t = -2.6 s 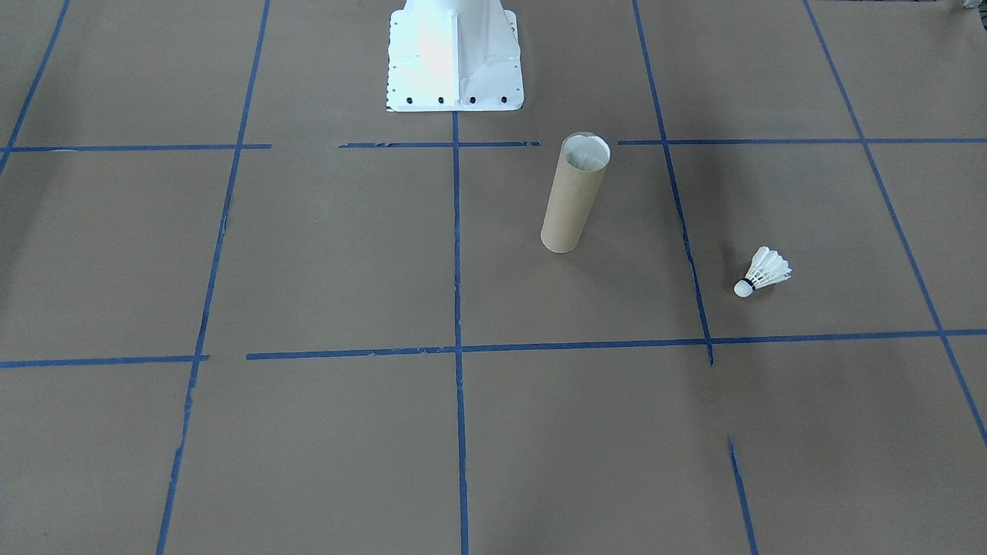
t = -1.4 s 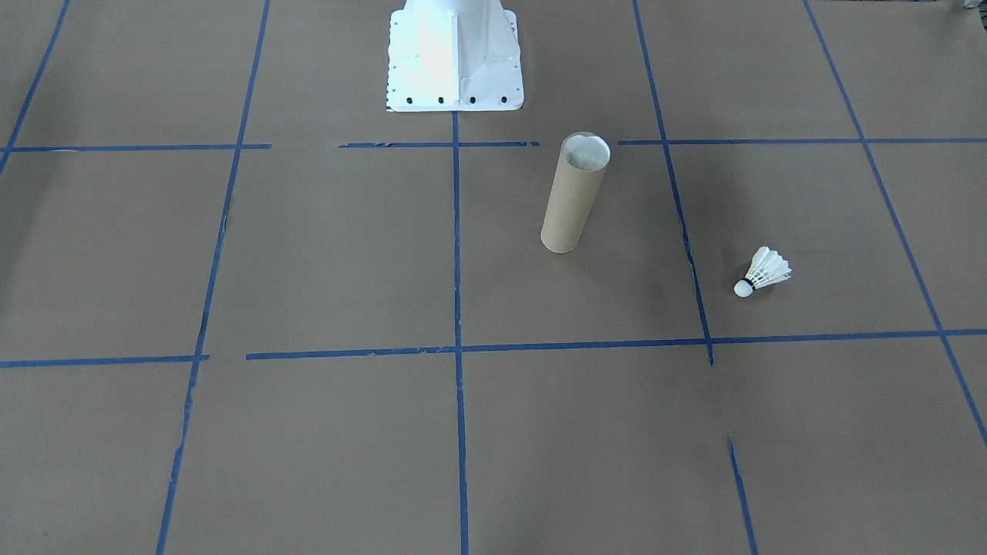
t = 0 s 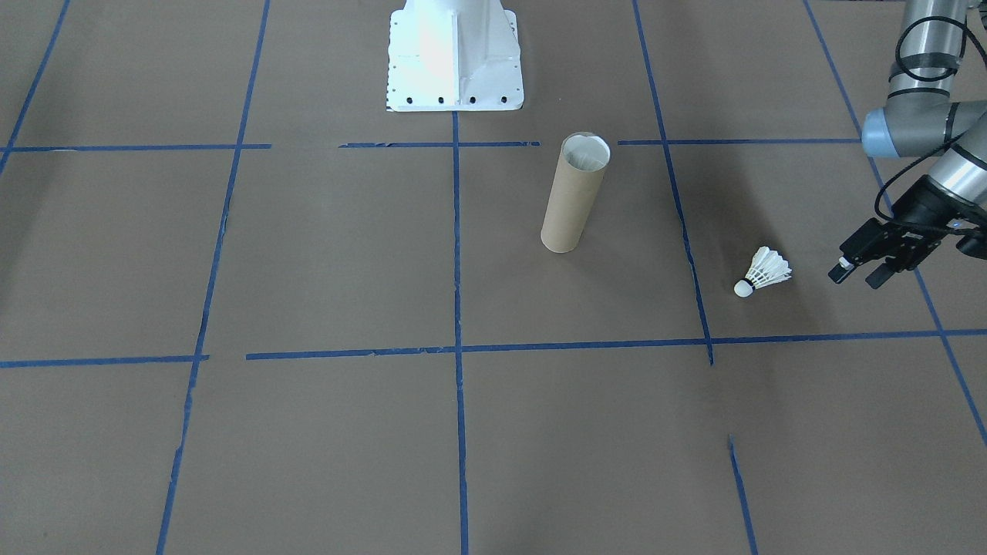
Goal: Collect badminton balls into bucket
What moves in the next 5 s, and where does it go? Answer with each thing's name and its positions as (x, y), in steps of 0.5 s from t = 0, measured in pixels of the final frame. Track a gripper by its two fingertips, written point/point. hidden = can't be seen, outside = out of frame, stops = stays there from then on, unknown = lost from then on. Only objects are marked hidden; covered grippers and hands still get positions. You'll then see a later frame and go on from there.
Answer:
white feather shuttlecock: (763, 271) (763, 271) (763, 271) (761, 267) (759, 261) (743, 237) (735, 213) (748, 183) (745, 129) (700, 121) (654, 113)
black robot gripper: (834, 279)/(871, 285) (802, 274)/(825, 280) (770, 270)/(780, 274) (758, 262)/(765, 268) (756, 254)/(762, 261) (739, 231)/(747, 237) (730, 207)/(738, 212) (734, 178)/(746, 180) (725, 129)/(746, 122) (679, 124)/(701, 116) (633, 119)/(655, 110)

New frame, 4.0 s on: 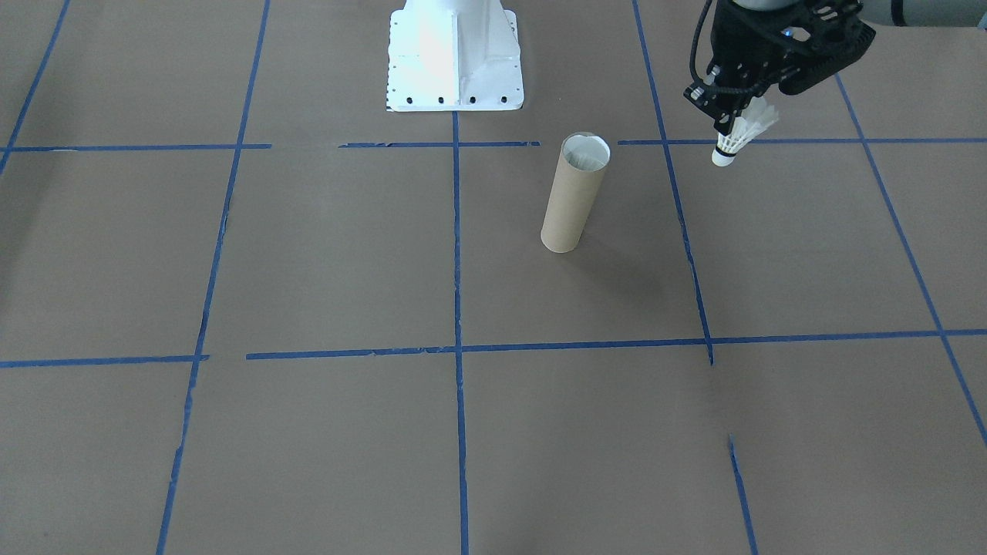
white feather shuttlecock: (745, 129) (700, 121) (654, 113) (629, 115) (612, 122) (593, 144) (585, 157) stops
black robot gripper: (725, 129)/(746, 122) (679, 124)/(701, 116) (633, 119)/(655, 110) (607, 122)/(629, 112) (590, 129)/(611, 117) (575, 138)/(604, 122) (565, 138)/(618, 112) (612, 144)/(689, 117) (731, 167)/(819, 155) (833, 187)/(930, 188) outside

